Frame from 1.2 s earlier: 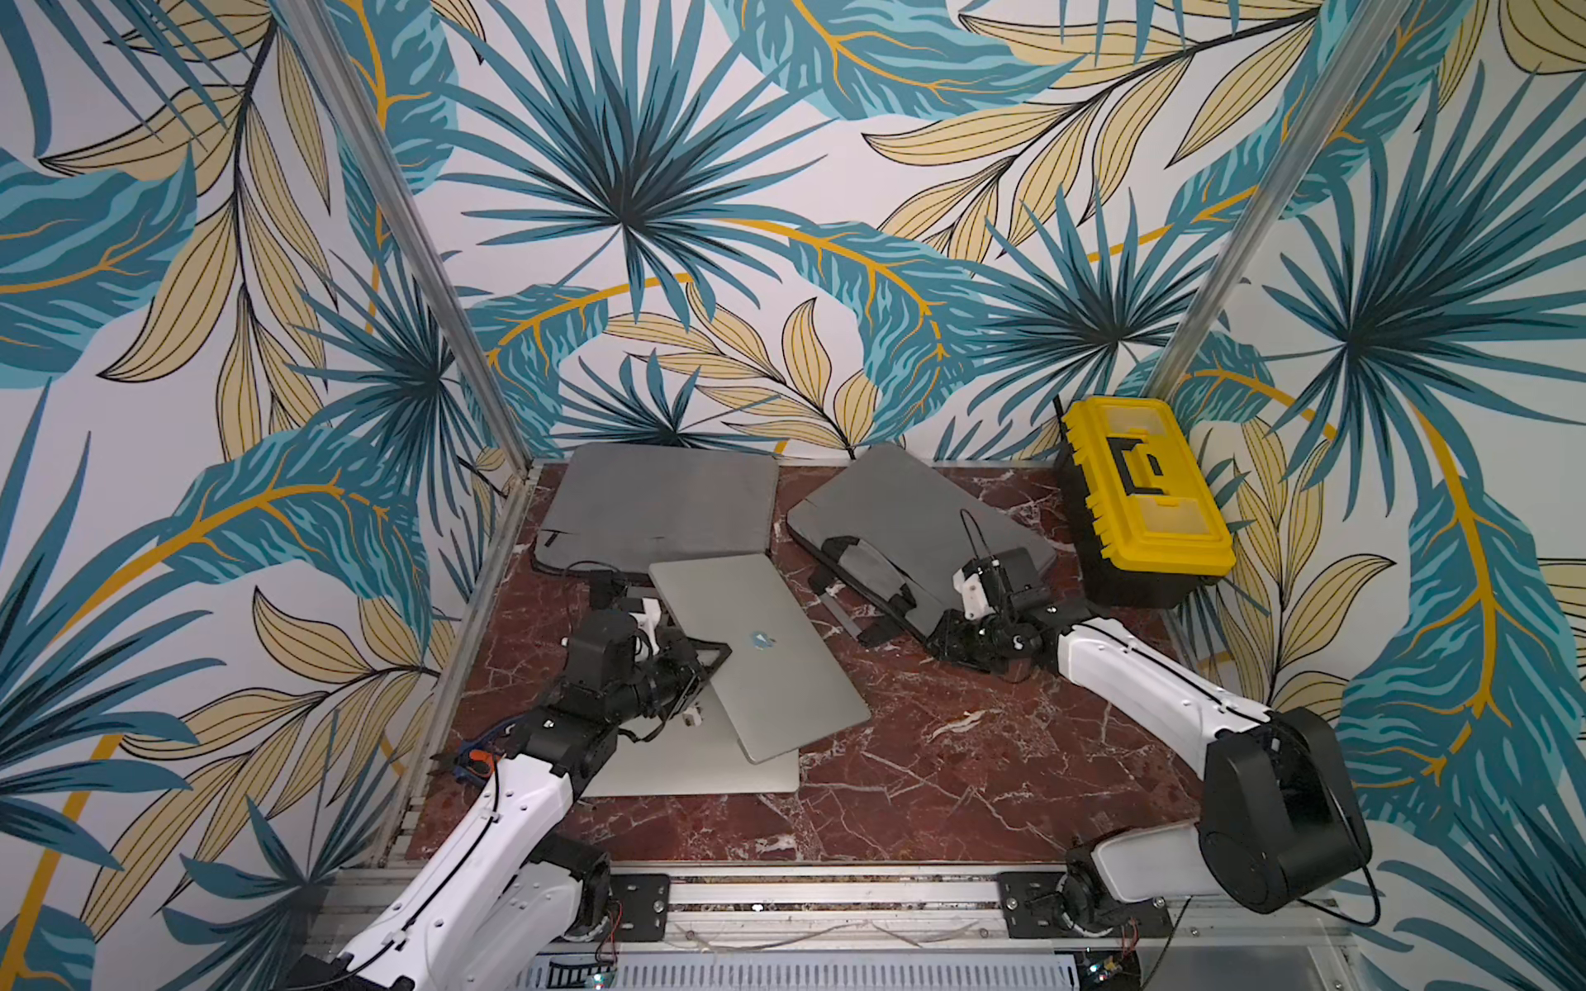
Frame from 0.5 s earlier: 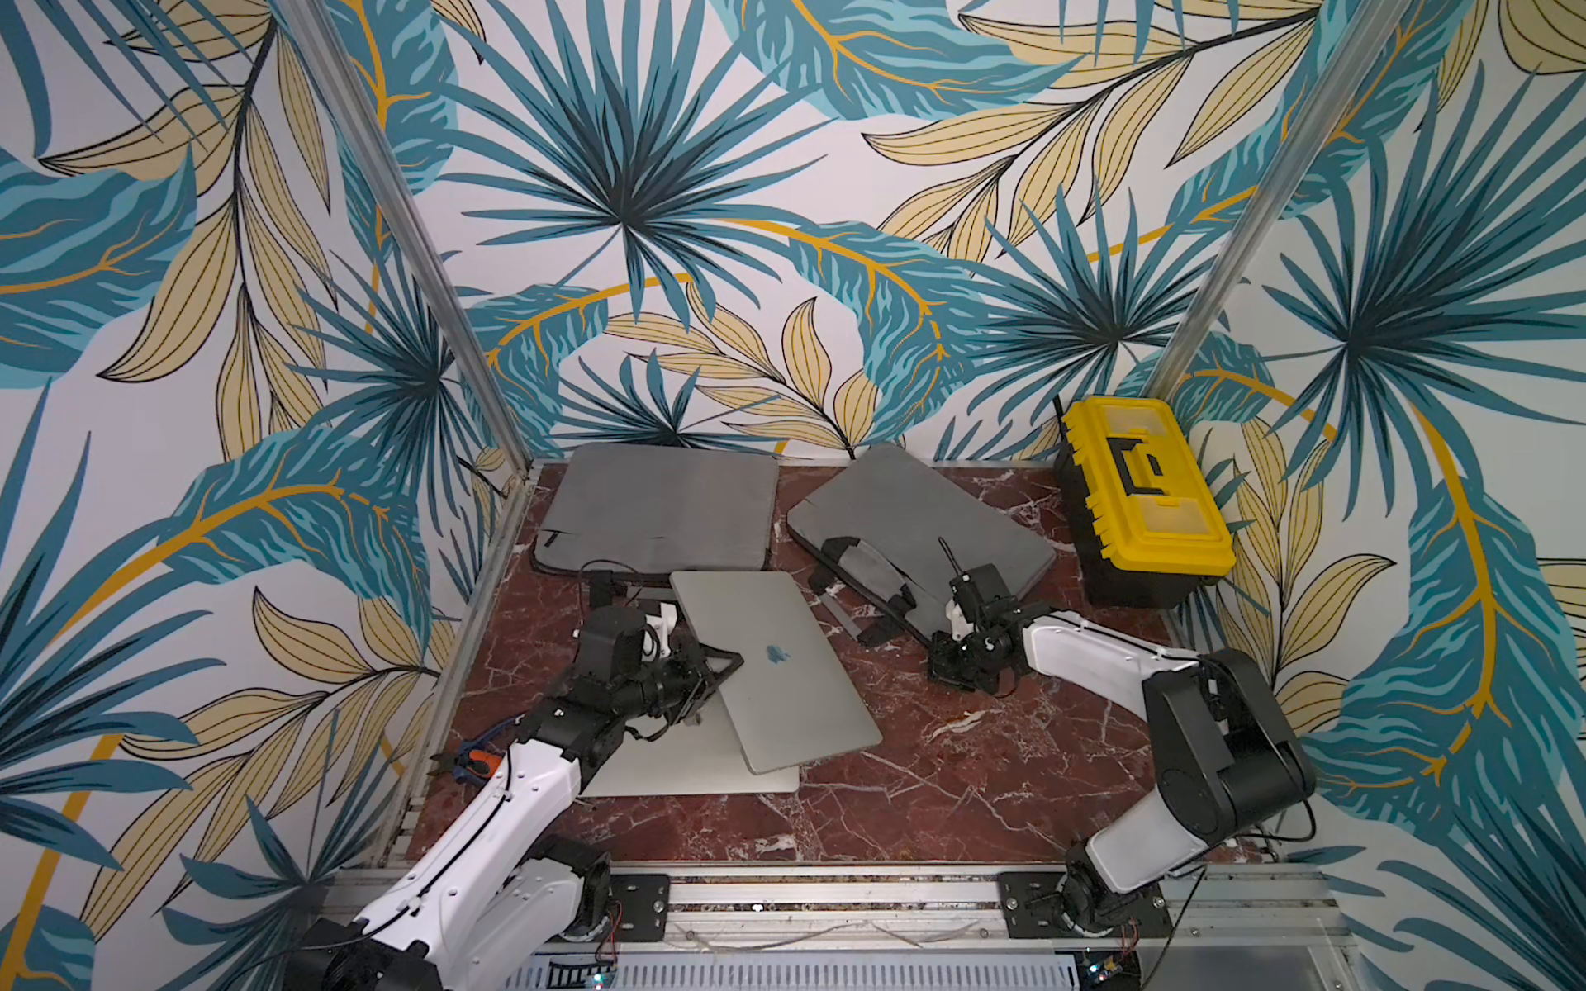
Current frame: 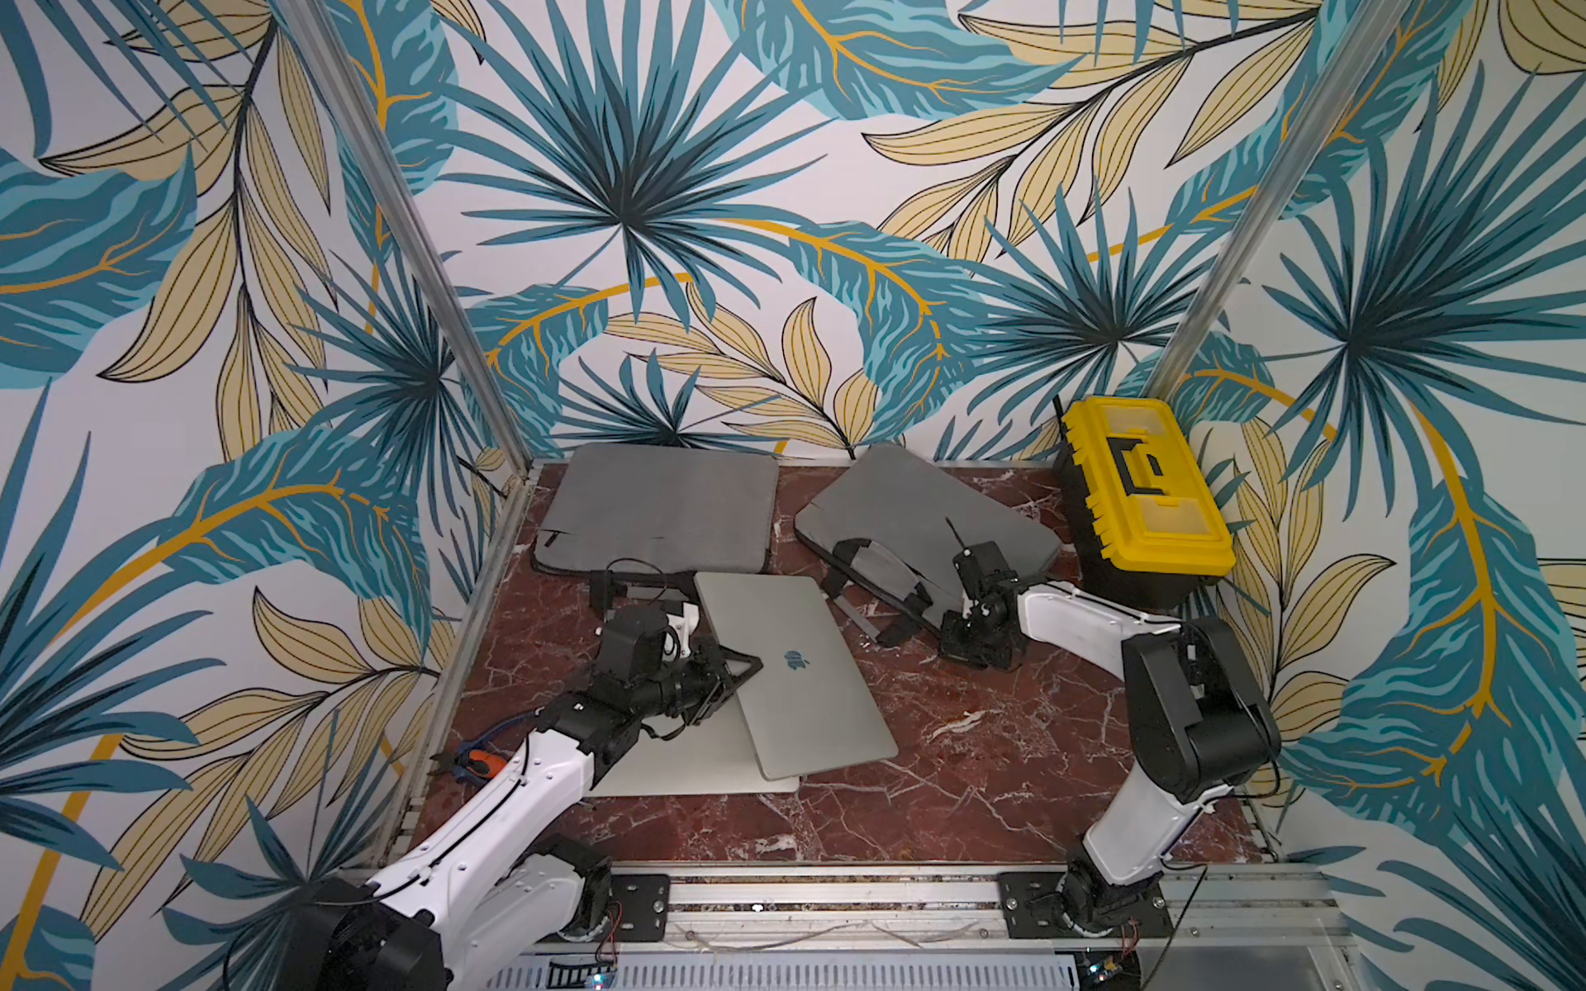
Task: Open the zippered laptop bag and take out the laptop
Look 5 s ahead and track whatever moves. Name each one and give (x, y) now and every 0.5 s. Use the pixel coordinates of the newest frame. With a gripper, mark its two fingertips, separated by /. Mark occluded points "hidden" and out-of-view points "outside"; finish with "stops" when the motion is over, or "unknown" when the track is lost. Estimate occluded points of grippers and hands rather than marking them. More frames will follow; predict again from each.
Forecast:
silver laptop: (793, 669) (796, 666) (806, 679) (828, 692) (865, 706) (891, 709) (915, 709) (930, 710) stops
robot's left gripper: (757, 670)/(761, 664) (760, 669)/(764, 663) (768, 675)/(772, 670) (792, 687)/(796, 682) (833, 692)/(839, 688) (864, 704)/(870, 701) (887, 699)/(894, 695) (882, 709)/(895, 700) (874, 714)/(888, 703) (869, 716)/(884, 703) (846, 678)/(863, 659)
robot's right gripper: (953, 658)/(955, 659) (978, 632)/(988, 635) (982, 604)/(1002, 608) (984, 582)/(1009, 587) (975, 575)/(1018, 583) (970, 560)/(1026, 576) (966, 557)/(1021, 576) (965, 557)/(1019, 578) (968, 553)/(1022, 574) (969, 556)/(1023, 577) (981, 549)/(1038, 570)

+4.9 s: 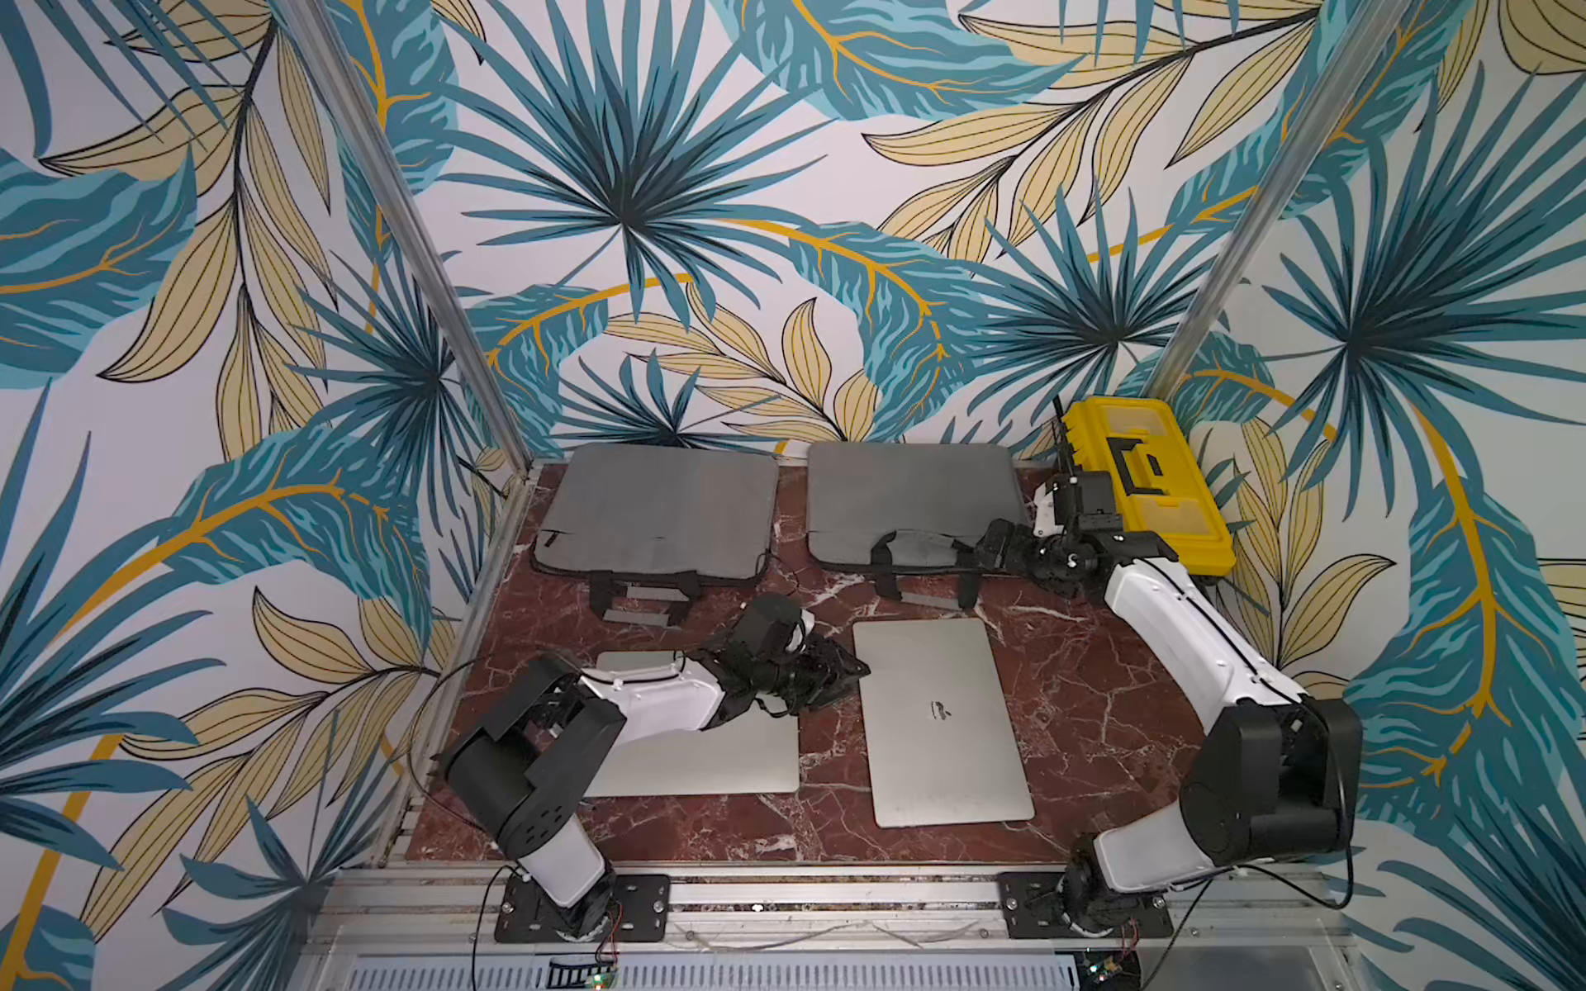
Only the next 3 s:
robot's left gripper: (853, 688)/(868, 671) (768, 627)/(812, 598) (621, 600)/(690, 579) (565, 612)/(639, 598) (554, 615)/(622, 601) (567, 611)/(632, 601) (589, 595)/(650, 592)
robot's right gripper: (978, 549)/(1033, 571) (1011, 559)/(1072, 581) (1036, 595)/(1101, 613) (1031, 594)/(1096, 608) (1031, 585)/(1096, 599) (1023, 584)/(1085, 596) (1008, 587)/(1066, 593)

